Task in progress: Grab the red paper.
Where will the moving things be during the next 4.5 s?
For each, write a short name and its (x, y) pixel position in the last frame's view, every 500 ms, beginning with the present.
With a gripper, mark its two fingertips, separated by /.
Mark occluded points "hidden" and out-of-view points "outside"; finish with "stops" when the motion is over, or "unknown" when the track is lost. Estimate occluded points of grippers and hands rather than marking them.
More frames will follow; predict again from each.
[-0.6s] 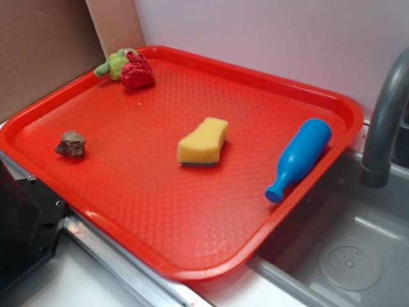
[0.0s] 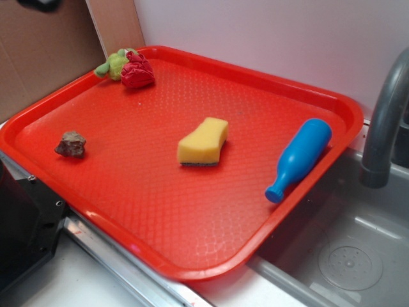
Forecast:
crumpled red paper: (137, 71) (137, 71) (137, 71) (137, 71) (137, 71) (140, 69) (144, 65) (141, 65) (130, 51) (110, 21)
robot's right gripper: outside (94, 45)/(139, 48) (111, 48)/(154, 44) (109, 50)/(151, 44) (110, 58)/(150, 55) (129, 70)/(168, 69) (138, 70)/(171, 70) (145, 73)/(165, 73) (126, 57)/(143, 57) (95, 20)/(108, 21)

